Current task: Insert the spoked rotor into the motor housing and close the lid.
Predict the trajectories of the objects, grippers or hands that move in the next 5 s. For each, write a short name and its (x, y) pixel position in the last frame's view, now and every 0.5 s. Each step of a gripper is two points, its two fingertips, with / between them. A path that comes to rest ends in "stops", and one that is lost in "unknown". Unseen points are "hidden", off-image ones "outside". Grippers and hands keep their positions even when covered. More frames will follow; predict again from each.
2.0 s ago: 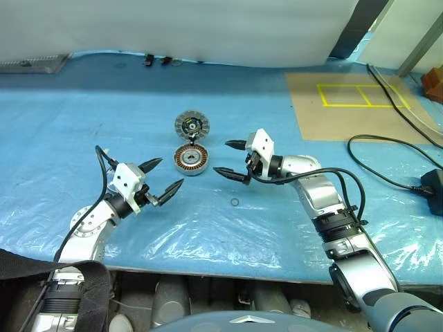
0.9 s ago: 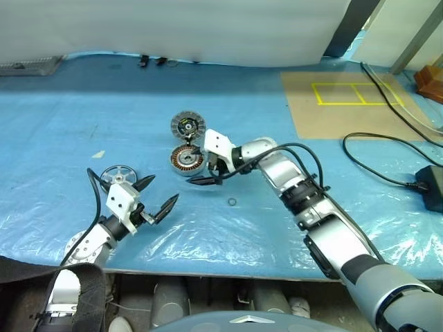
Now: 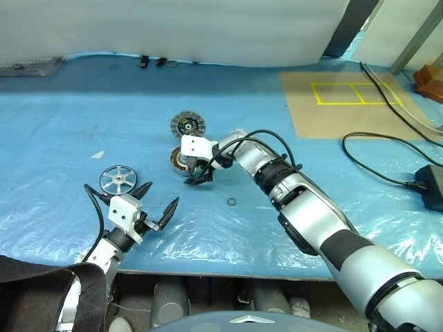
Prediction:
motor housing with copper coils: (188, 160) (186, 165) (183, 193) stops
round grey motor lid: (188, 126) (184, 131) (178, 156) stops
small metal ring: (232, 202) (232, 202) (230, 202) (231, 202) (231, 202) (231, 202) (231, 202) (216, 194) (202, 188) (191, 189) (181, 190)
left gripper: (153, 182)/(179, 196) (152, 180)/(179, 196) (150, 185)/(174, 204) (155, 182)/(179, 201) (163, 186)/(185, 207) (166, 187)/(188, 210) (167, 188)/(189, 211) (158, 192)/(181, 212) (154, 193)/(178, 213) stops
right gripper: (187, 154)/(183, 182) (188, 155)/(189, 179) (187, 182)/(188, 208) (187, 173)/(192, 205) (214, 180)/(213, 211) (228, 187)/(226, 216) (228, 194)/(227, 209) (213, 190)/(213, 199) (199, 183)/(198, 192) (189, 185)/(188, 193) (179, 187)/(177, 194)

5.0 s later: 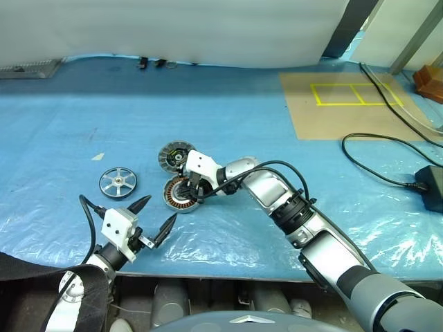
left gripper: (152, 196)/(177, 213) (153, 194)/(179, 211) (153, 194)/(179, 211) (154, 193)/(179, 210) (154, 191)/(179, 210) (154, 191)/(179, 210) (155, 191)/(180, 210) (156, 190)/(180, 210) stops

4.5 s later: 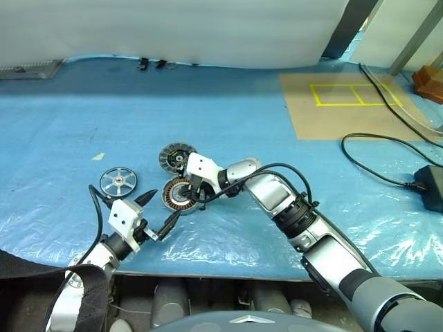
left gripper: (158, 189)/(181, 210) (159, 189)/(183, 209) (160, 189)/(184, 208) (155, 186)/(179, 205) (138, 177)/(161, 196) (108, 164)/(127, 185) (116, 164)/(129, 184) (121, 165)/(129, 181) (120, 169)/(127, 185) (116, 170)/(123, 186) (116, 170)/(123, 184)
right gripper: (182, 190)/(181, 194) (180, 190)/(178, 195) (177, 191)/(176, 196) (178, 189)/(177, 193) (182, 185)/(181, 189) (183, 184)/(181, 189) (186, 177)/(185, 181) stops

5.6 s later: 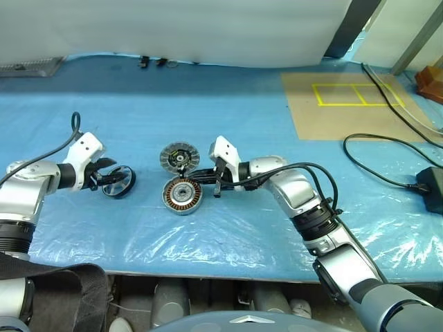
spoked rotor: (118, 182) (120, 182) (118, 181) (118, 182) (118, 181) (118, 181) (128, 183) (153, 183) (174, 182) (177, 186) (181, 190)
left gripper: (117, 162)/(128, 176) (108, 170)/(118, 183) (108, 169)/(118, 183) (108, 169)/(115, 185) (110, 169)/(115, 186) (115, 171)/(119, 186) (124, 176)/(129, 188) (148, 177)/(154, 188) (169, 174)/(175, 185) (171, 174)/(179, 187) (174, 174)/(183, 189)
right gripper: (186, 175)/(186, 178) (186, 177)/(186, 181) (186, 178)/(185, 181) (186, 179)/(186, 183) (186, 179)/(186, 183) (186, 179)/(186, 182) (193, 177)/(192, 180) (207, 181)/(206, 185) (212, 192)/(212, 195) stops

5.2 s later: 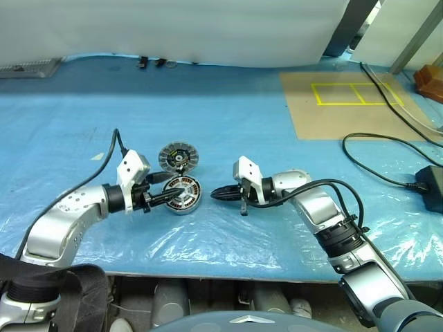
round grey motor lid: (180, 158) (180, 158) (179, 158) (179, 159) (180, 175) (180, 189) stops
left gripper: (175, 174)/(185, 190) (168, 183)/(174, 190) (156, 184)/(160, 188) (146, 187)/(148, 189) (140, 194)/(142, 196) (134, 199)/(136, 201) (135, 200)/(137, 202) (136, 200)/(138, 202) (137, 200)/(139, 202) stops
right gripper: (211, 193)/(210, 196) (202, 175)/(201, 178) (191, 153)/(190, 156) (177, 136)/(176, 138) (175, 158)/(174, 166) (174, 174)/(172, 192) (175, 166)/(168, 190) (171, 174)/(167, 185) (170, 184)/(169, 187) (167, 172)/(161, 190) (168, 167)/(161, 195)

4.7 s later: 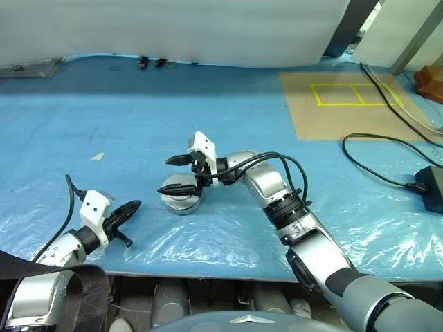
motor housing with copper coils: (182, 194) (182, 194) (182, 194) (182, 195) (182, 195) (182, 196) (181, 195) (177, 186) stops
round grey motor lid: (180, 191) (180, 191) (180, 192) (180, 193) (180, 194) (181, 194) (180, 192) (172, 179) (177, 180) (179, 185) (177, 186)
left gripper: (140, 201)/(142, 203) (140, 201)/(142, 203) (140, 201)/(142, 203) (140, 201)/(142, 203) (142, 201)/(144, 203) (144, 201)/(146, 203) (145, 200)/(147, 202) (147, 199)/(149, 201) (150, 200)/(152, 202) stops
right gripper: (165, 163)/(156, 190) (170, 170)/(164, 198) (173, 178)/(169, 200) (174, 179)/(170, 202) (173, 179)/(171, 203) (173, 180)/(171, 204) (172, 177)/(170, 200) (167, 165)/(161, 183) (172, 166)/(166, 183) (173, 170)/(168, 191) (171, 172)/(166, 192)

